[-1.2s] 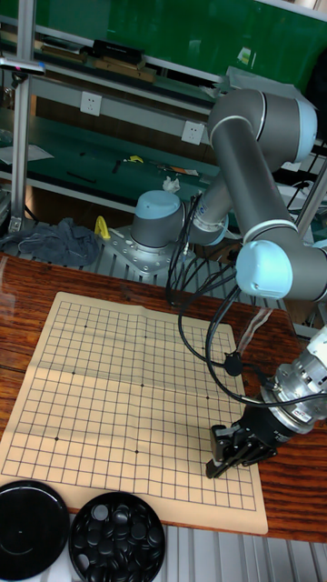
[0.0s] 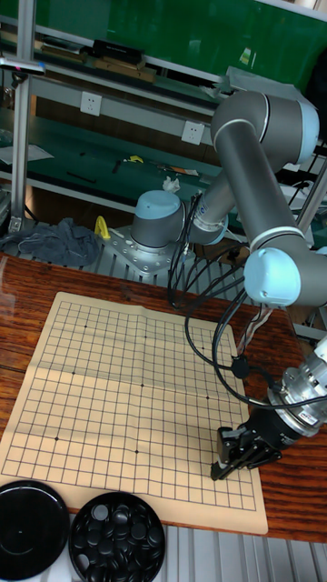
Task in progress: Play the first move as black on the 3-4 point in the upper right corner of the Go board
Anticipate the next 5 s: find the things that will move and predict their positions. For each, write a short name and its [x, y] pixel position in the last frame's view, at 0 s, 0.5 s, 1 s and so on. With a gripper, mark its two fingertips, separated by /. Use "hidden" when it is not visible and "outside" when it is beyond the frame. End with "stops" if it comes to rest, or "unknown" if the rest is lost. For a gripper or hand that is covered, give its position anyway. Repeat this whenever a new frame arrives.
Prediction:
black Go stone: [216, 474] [216, 476] [216, 478] [216, 478] [214, 476] [215, 476] [215, 477] [216, 478] stops
black two-finger gripper: [214, 468]/[215, 478] [214, 471]/[215, 481] [214, 473]/[215, 483] [214, 472]/[214, 482] [212, 470]/[213, 479] [213, 470]/[214, 480] [213, 471]/[214, 481] [214, 472]/[215, 482] [212, 473]/[216, 483] [212, 476]/[219, 485] [215, 479]/[223, 486]

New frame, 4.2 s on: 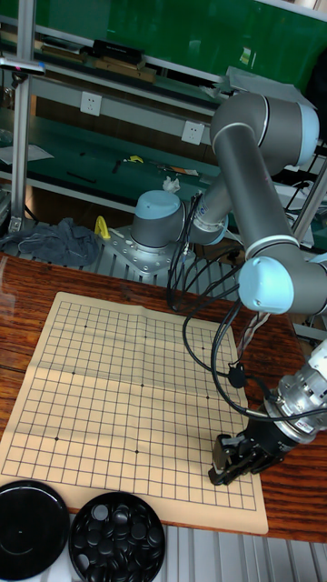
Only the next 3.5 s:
black two-finger gripper: [211, 474]/[216, 484] [213, 477]/[221, 485] [215, 481]/[225, 487] [218, 484]/[229, 488] [216, 480]/[224, 486] [215, 477]/[219, 484] [208, 477]/[213, 484] [203, 478]/[208, 484]

